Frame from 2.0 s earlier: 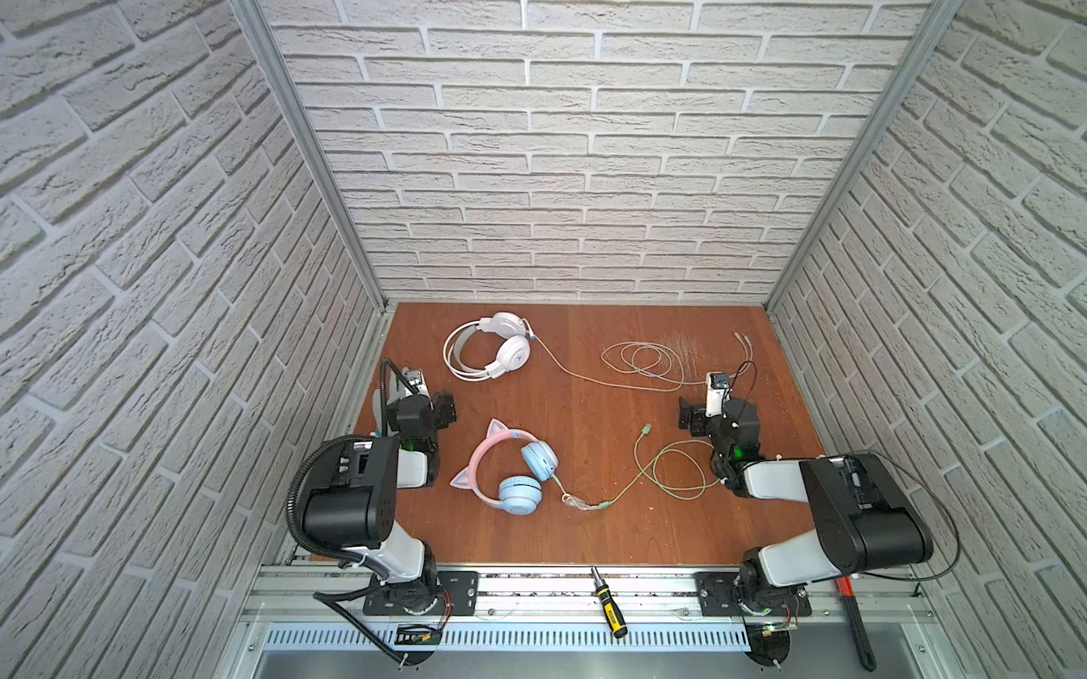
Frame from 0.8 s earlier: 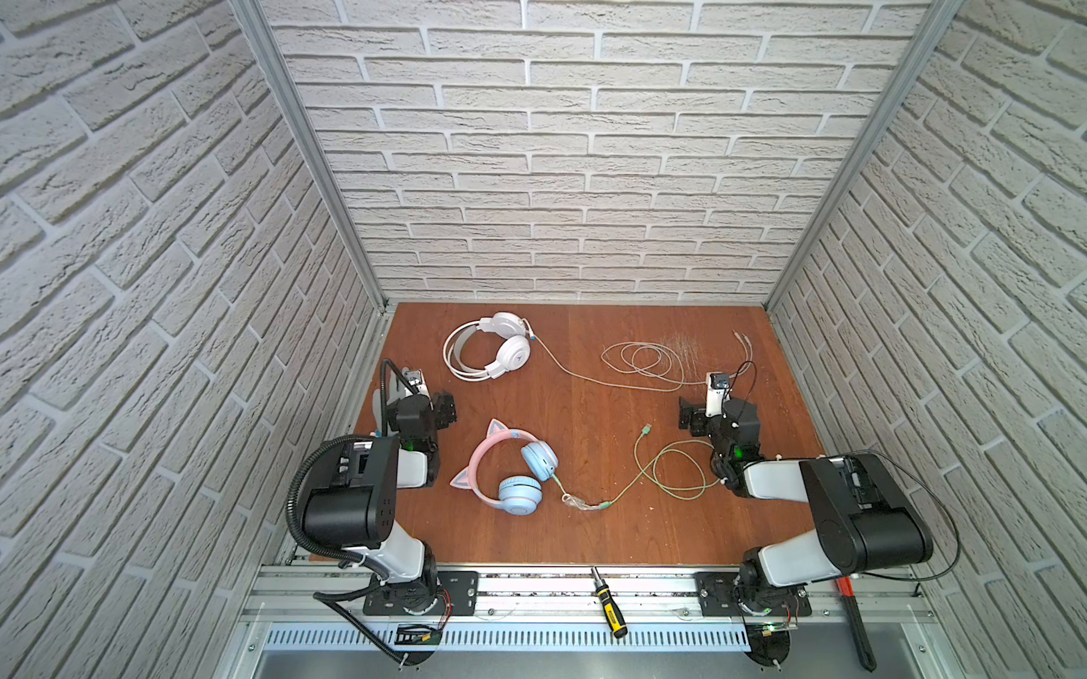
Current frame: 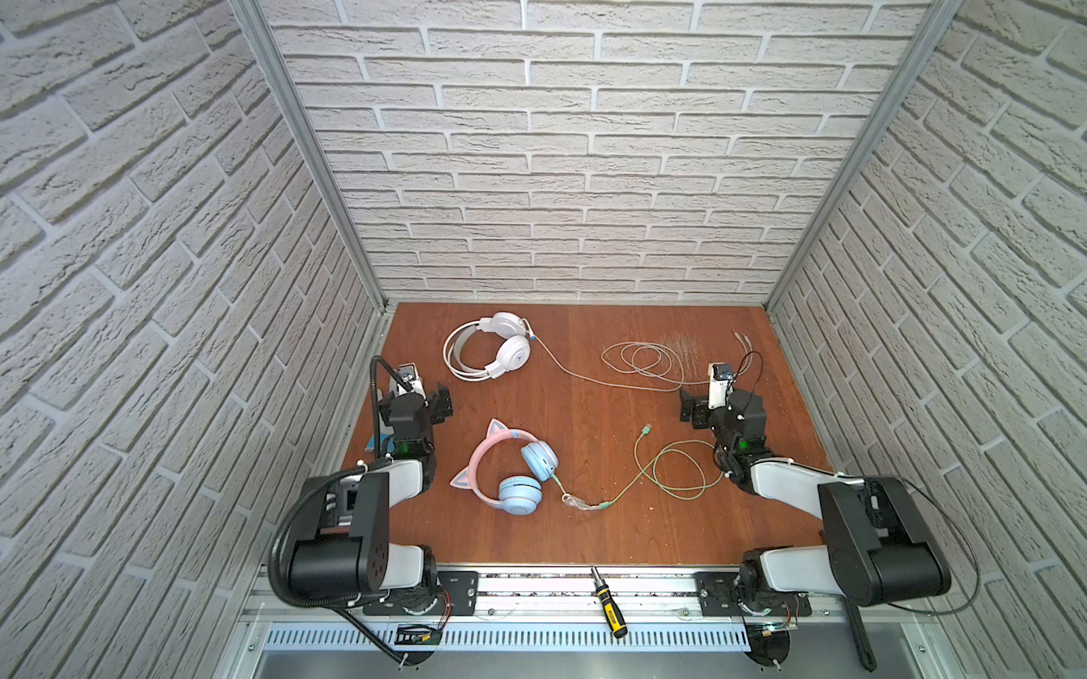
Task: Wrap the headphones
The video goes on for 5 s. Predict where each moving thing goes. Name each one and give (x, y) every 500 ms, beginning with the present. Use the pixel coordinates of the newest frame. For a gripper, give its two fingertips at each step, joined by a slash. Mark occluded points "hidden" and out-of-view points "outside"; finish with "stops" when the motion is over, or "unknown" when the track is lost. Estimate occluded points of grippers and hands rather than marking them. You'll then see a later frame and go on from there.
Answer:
left gripper: (447, 389)/(450, 414) (435, 351)/(440, 379) (460, 394)/(444, 412) (486, 436)/(448, 446) (498, 457)/(447, 460) (495, 457)/(454, 461) (496, 457)/(458, 467) (499, 455)/(460, 474) (504, 453)/(465, 474) (501, 460)/(453, 465) (501, 462)/(460, 463)
right gripper: (681, 390)/(683, 419) (688, 372)/(690, 399) (681, 382)/(685, 408) (674, 392)/(681, 417) (669, 396)/(679, 421) (668, 397)/(678, 422) (668, 399)/(678, 425) (666, 399)/(678, 426) (664, 397)/(674, 424) stops

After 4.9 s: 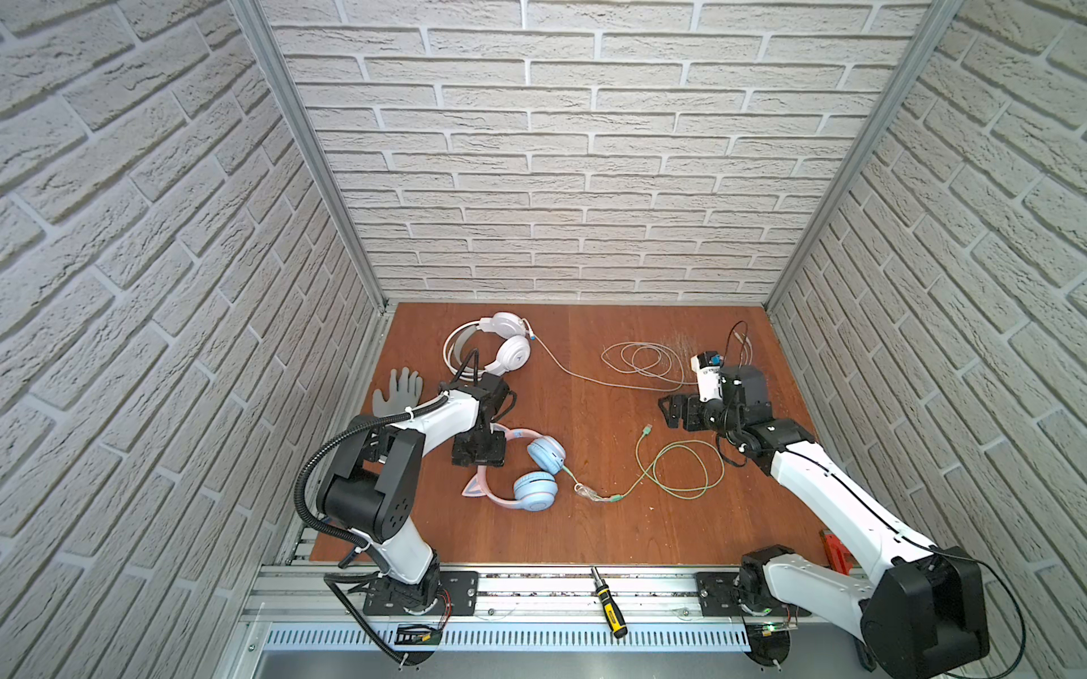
pink and blue cat-ear headphones: (520, 467) (521, 467) (528, 463) (535, 448) (534, 430) (521, 418) (519, 410) (516, 402) (508, 388) (502, 377) (501, 374)
light green headphone cable: (661, 472) (661, 472) (662, 470) (664, 466) (663, 461) (661, 456) (660, 455) (659, 453) (642, 454) (627, 461) (618, 473)
left gripper: (501, 462)/(459, 463) (503, 462)/(465, 463) (501, 462)/(474, 463) (500, 445)/(487, 446) (495, 429)/(485, 431) (482, 421)/(473, 423) (479, 414)/(470, 417) (476, 407)/(467, 411) (468, 397)/(461, 402) (463, 388)/(457, 395) (462, 387)/(455, 394)
right gripper: (657, 401)/(669, 426) (654, 401)/(666, 428) (649, 401)/(661, 426) (623, 408)/(644, 428) (605, 428)/(628, 443) (592, 436)/(613, 449) (591, 443)/(607, 454) (589, 450)/(600, 458) (593, 452)/(599, 458) (599, 453)/(604, 459) (612, 453)/(619, 460)

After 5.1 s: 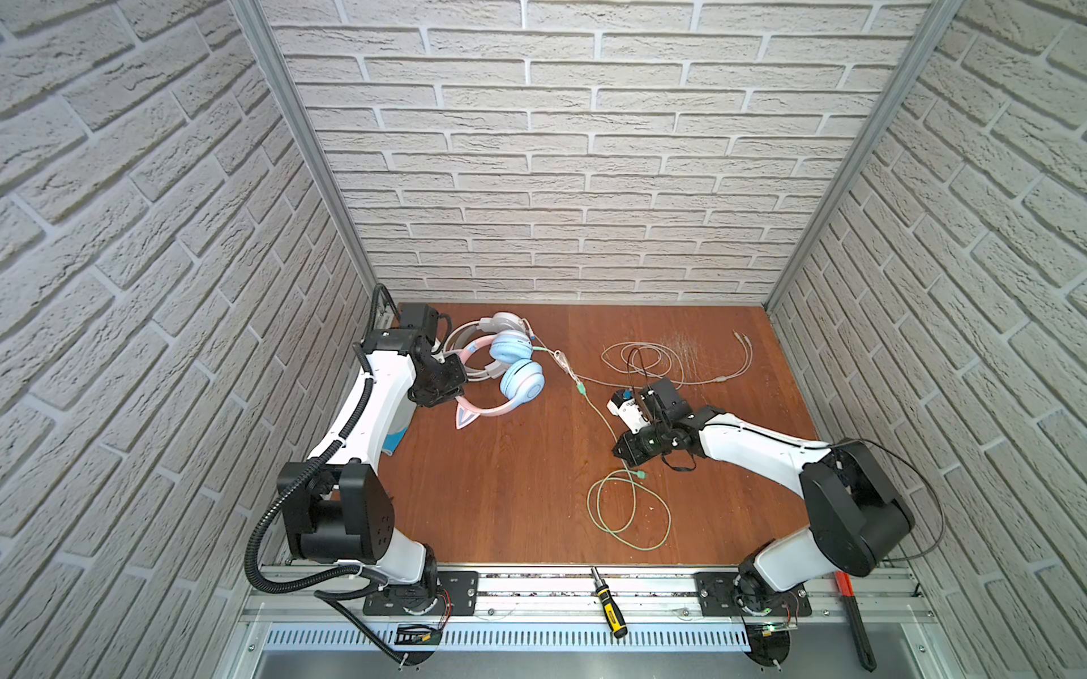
pink and blue cat-ear headphones: (501, 373) (506, 377) (523, 379) (513, 374) (511, 372) (516, 371) (524, 373) (531, 382) (534, 392) (542, 407) (545, 412)
light green headphone cable: (617, 475) (613, 474) (610, 479) (630, 454) (635, 447) (623, 455) (609, 466) (595, 476) (588, 481) stops
left gripper: (462, 387)/(455, 394) (469, 390)/(462, 397) (486, 390)/(479, 397) (475, 386)/(468, 392) (471, 383)/(465, 389) (477, 381)/(470, 388) (485, 383)/(478, 390) (493, 391)/(485, 396) (498, 398)/(490, 401) (504, 406)/(496, 407) (508, 407)/(499, 409)
right gripper: (615, 453)/(622, 460) (617, 446)/(625, 455) (611, 462)/(620, 469) (653, 416)/(661, 422) (663, 414)/(672, 420) (636, 436)/(645, 443) (606, 444)/(614, 451) (587, 435)/(595, 440) (576, 427)/(584, 432) (577, 421)/(586, 424) (574, 416)/(583, 419)

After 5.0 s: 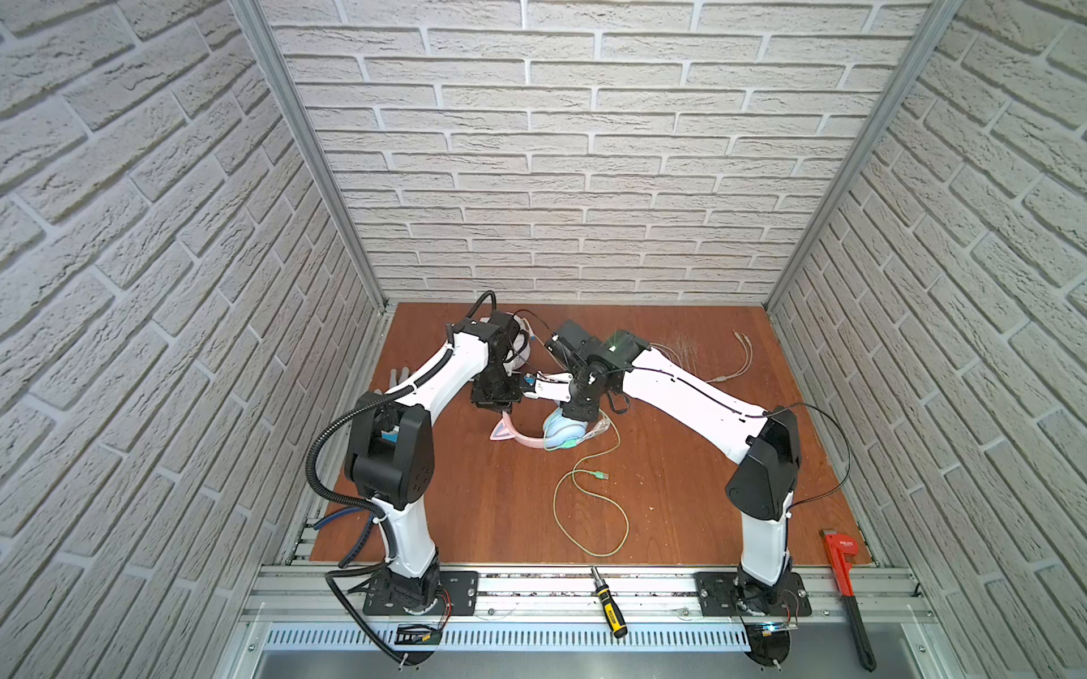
right gripper: (574, 416)/(583, 419) (574, 412)/(583, 416) (576, 409)/(585, 413) (580, 401)/(588, 405) (590, 390)/(602, 398) (625, 407)/(642, 421) (609, 425)/(627, 439) (603, 419)/(620, 436) (601, 421)/(617, 438) (610, 435)/(635, 453) (596, 443)/(619, 459)

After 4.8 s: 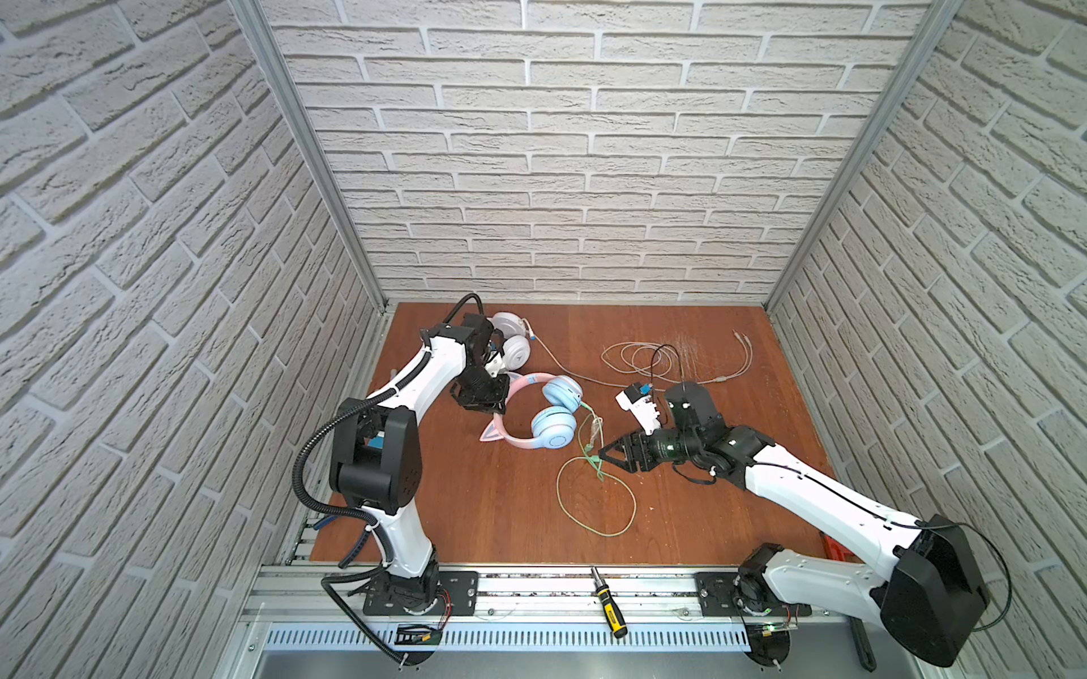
light green headphone cable: (594, 479) (599, 473) (602, 459) (605, 442) (603, 444) (594, 441) (585, 438) (579, 437) (579, 442) stops
right gripper: (600, 453)/(623, 469) (592, 432)/(613, 447) (590, 410)/(606, 424) (592, 393)/(601, 405) (577, 386)/(586, 398) (561, 382)/(569, 394) (544, 378)/(553, 390) (533, 373)/(542, 386) (535, 367)/(547, 383) (548, 365)/(562, 380) (572, 364)/(589, 380)

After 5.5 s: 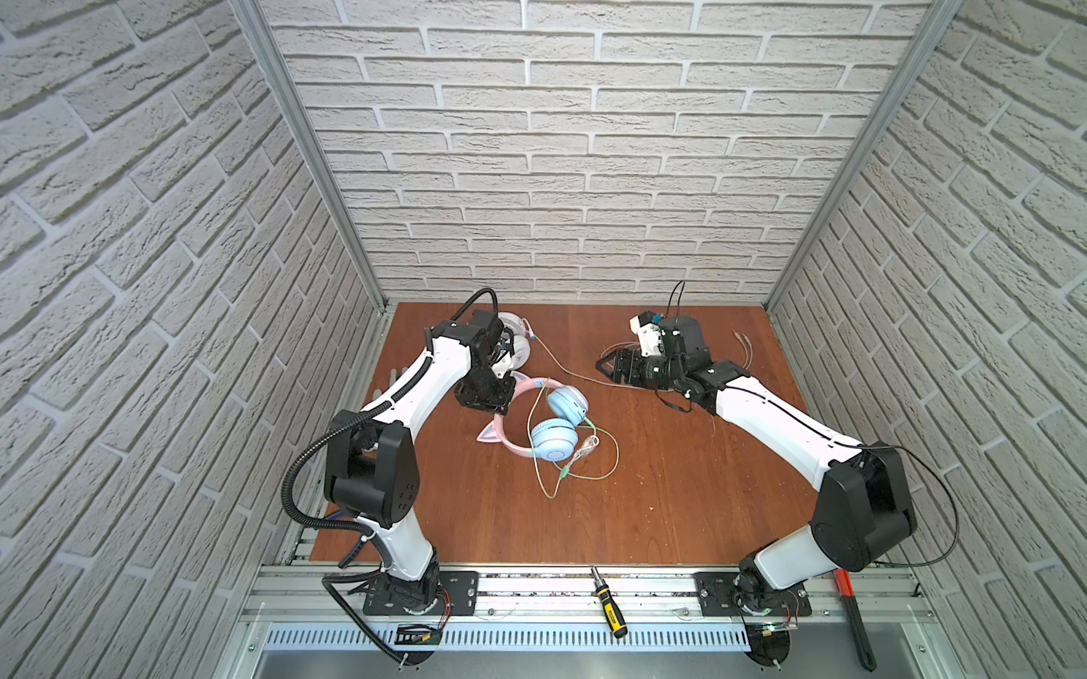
pink and blue cat-ear headphones: (538, 418) (540, 411) (540, 407) (536, 391) (530, 366) (529, 352) (520, 346) (513, 354) (513, 376) (515, 388) (515, 389)
light green headphone cable: (571, 450) (572, 445) (571, 441) (582, 428) (600, 410) (600, 418) (593, 422) (583, 431) (572, 441) stops
left gripper: (504, 409)/(496, 412) (507, 403)/(498, 406) (507, 400)/(499, 405) (501, 389)/(494, 395) (492, 370)/(487, 379) (494, 361)/(491, 370) (483, 359)/(479, 369) (474, 371)/(470, 380) (476, 393)/(471, 403) (478, 403)/(473, 411) (479, 404)/(474, 412)
right gripper: (596, 363)/(615, 380) (599, 406)/(615, 418) (605, 436)/(616, 444) (624, 445)/(633, 453) (649, 441)/(657, 450) (637, 463)/(645, 472) (627, 473)/(635, 482) (620, 479)/(628, 487) (610, 476)/(619, 483) (592, 470)/(601, 479) (566, 475)/(576, 485)

